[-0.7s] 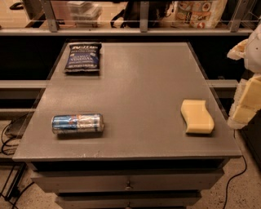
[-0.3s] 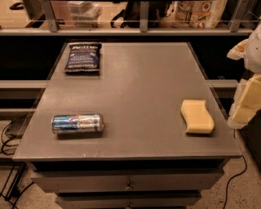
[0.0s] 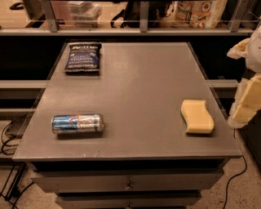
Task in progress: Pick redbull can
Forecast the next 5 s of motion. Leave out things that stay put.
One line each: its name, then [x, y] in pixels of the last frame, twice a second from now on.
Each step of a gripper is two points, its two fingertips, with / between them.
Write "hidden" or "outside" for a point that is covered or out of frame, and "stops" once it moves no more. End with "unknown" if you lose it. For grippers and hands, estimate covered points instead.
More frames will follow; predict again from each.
robot gripper: [228, 54]/[233, 125] [208, 53]/[219, 123] [187, 54]/[202, 122] [166, 56]/[183, 124] [145, 58]/[165, 125] [123, 68]/[142, 130] [105, 79]/[122, 136] [93, 88]/[106, 144] [85, 96]/[94, 151] [82, 104]/[88, 148] [86, 109]/[86, 129]

